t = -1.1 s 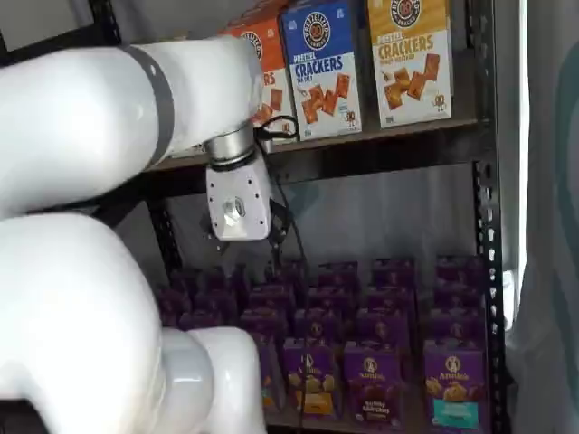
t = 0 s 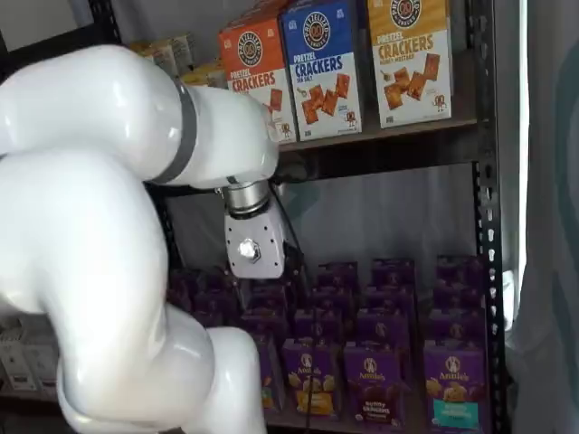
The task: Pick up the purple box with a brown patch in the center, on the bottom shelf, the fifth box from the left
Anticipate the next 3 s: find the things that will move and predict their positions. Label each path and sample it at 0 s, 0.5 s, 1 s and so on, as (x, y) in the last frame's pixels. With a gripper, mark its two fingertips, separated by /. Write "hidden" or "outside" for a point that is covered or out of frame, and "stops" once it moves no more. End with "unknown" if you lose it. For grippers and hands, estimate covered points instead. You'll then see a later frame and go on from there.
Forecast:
gripper: (249, 302)/(290, 302) (269, 323)/(309, 323) (281, 335)/(318, 334) (291, 351)/(328, 351) (309, 360)/(344, 359) (313, 354)/(347, 355) (322, 354)/(355, 355)

